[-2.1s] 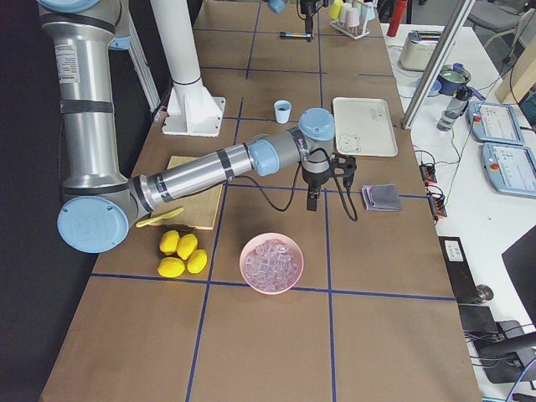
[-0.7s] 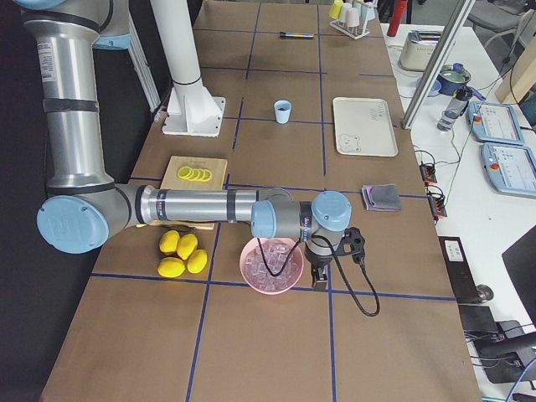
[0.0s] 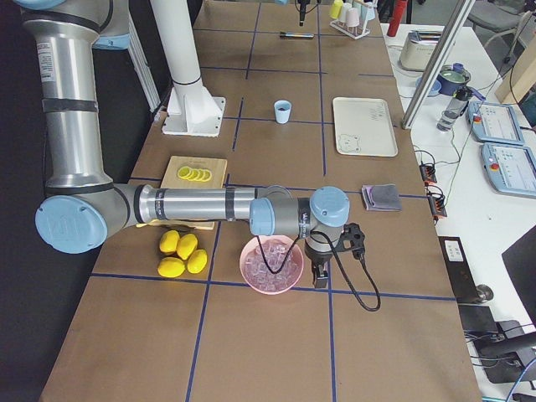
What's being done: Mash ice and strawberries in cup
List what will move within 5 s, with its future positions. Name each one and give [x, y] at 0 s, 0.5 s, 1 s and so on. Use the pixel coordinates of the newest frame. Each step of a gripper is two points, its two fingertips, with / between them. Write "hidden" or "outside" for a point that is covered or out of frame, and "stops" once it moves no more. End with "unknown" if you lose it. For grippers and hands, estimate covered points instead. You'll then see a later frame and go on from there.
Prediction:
metal muddler with black tip: [296, 35] [296, 35] [296, 35] [299, 35] [303, 34] [304, 41] [301, 56] [298, 71] [295, 78] [292, 85] [290, 91]
robot's left gripper: [299, 20]/[298, 27] [297, 26]/[297, 33] [296, 31]/[296, 37] [295, 35]/[295, 39] [298, 36]/[298, 38] [309, 38]/[308, 40] [311, 57]/[308, 58] [304, 71]/[300, 72] [298, 78]/[294, 80] [297, 85]/[293, 88] [296, 91]/[292, 93]
robot's right gripper: [312, 253]/[316, 282] [309, 252]/[313, 281] [309, 252]/[313, 281] [309, 252]/[313, 281] [310, 251]/[315, 280] [312, 245]/[317, 274] [313, 239]/[319, 267] stops

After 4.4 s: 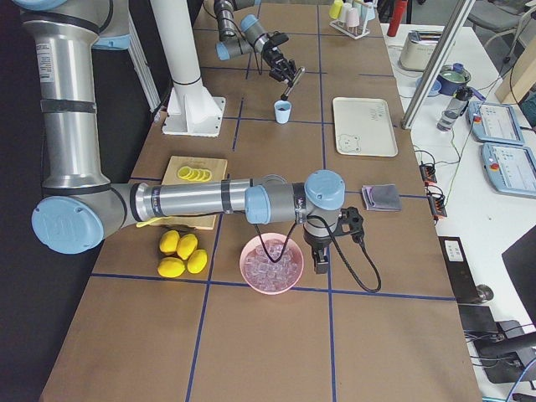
metal muddler with black tip: [292, 84] [290, 89] [288, 95] [289, 92] [293, 78] [298, 66] [308, 54] [313, 42] [305, 33] [300, 33] [296, 33]
robot's left gripper: [298, 83]/[294, 86] [296, 89]/[292, 92] [295, 94]/[290, 97] [293, 96]/[289, 98] [294, 87]/[289, 90] [305, 63]/[301, 66] [315, 58]/[312, 62] [315, 42]/[313, 45] [302, 29]/[302, 32] [297, 32]/[297, 35] [295, 34]/[294, 37]

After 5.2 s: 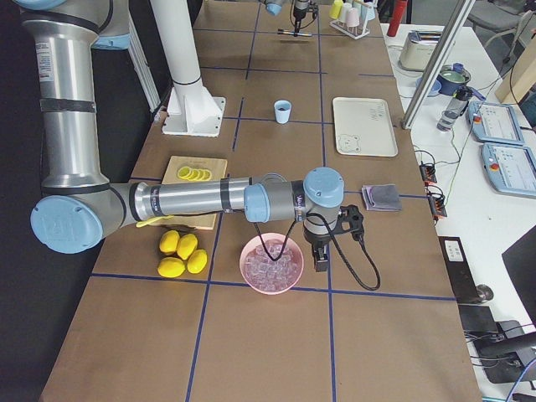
robot's left gripper: [293, 34]/[293, 37] [292, 35]/[291, 38] [291, 35]/[291, 38] [293, 31]/[292, 39] [302, 14]/[302, 21] outside outside outside outside stops
robot's right gripper: [313, 238]/[318, 266] [313, 237]/[318, 265] [313, 236]/[318, 264] [314, 235]/[319, 263] [313, 232]/[319, 261] [304, 242]/[308, 271] [298, 247]/[301, 276] stops

